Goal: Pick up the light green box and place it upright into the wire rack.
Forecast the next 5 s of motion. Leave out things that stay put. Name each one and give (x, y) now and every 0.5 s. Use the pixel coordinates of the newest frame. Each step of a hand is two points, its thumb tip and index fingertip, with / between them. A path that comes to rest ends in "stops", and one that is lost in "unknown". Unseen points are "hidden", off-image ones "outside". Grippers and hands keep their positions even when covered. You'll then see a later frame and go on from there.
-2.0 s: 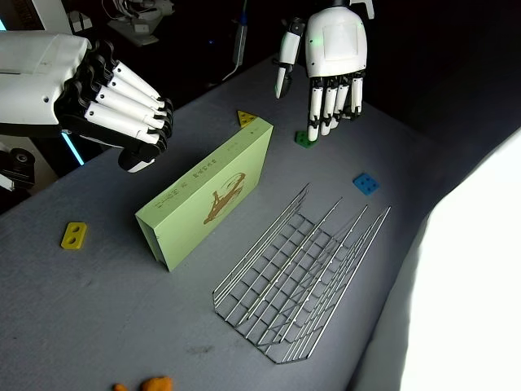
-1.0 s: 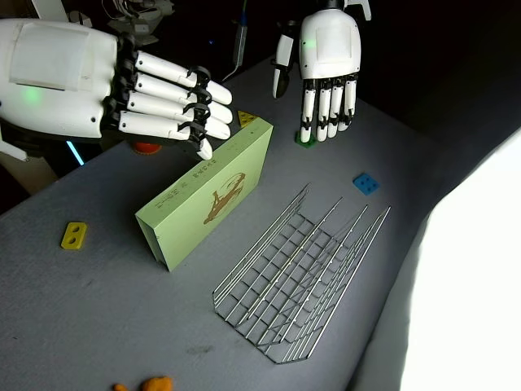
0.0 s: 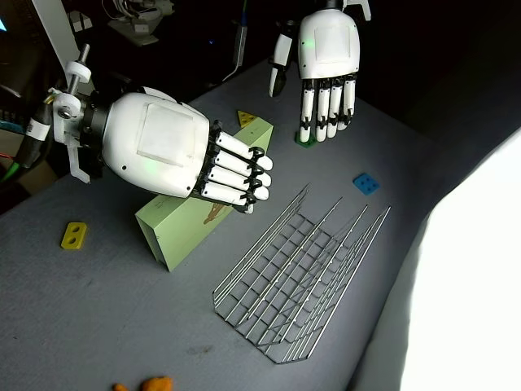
light green box: (207, 192) (207, 192) (207, 192) (207, 192) (207, 192) (207, 192) (207, 192) (207, 192) (203, 191) (198, 183) (210, 166)
left white robot hand: (198, 133)/(270, 165) (195, 137)/(271, 168) (191, 141)/(271, 170) (189, 146)/(272, 172) (188, 148)/(272, 173) (188, 151)/(273, 174) (187, 153)/(273, 173) (189, 153)/(271, 172) (192, 155)/(254, 173) (197, 154)/(229, 169) (206, 129)/(244, 148)

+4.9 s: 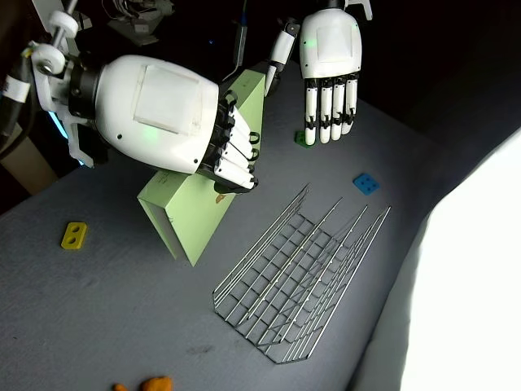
light green box: (208, 167) (217, 162) (242, 169) (259, 202) (263, 215) (267, 229) (275, 227) (275, 239) (277, 241) stops
left white robot hand: (204, 132)/(242, 151) (213, 119)/(255, 138) (238, 119)/(282, 139) (256, 169)/(302, 182) (260, 187)/(304, 202) (265, 206)/(307, 221) (273, 206)/(313, 222) (272, 224)/(310, 238) (260, 206)/(326, 236) (249, 188)/(342, 234) (223, 169)/(315, 225)

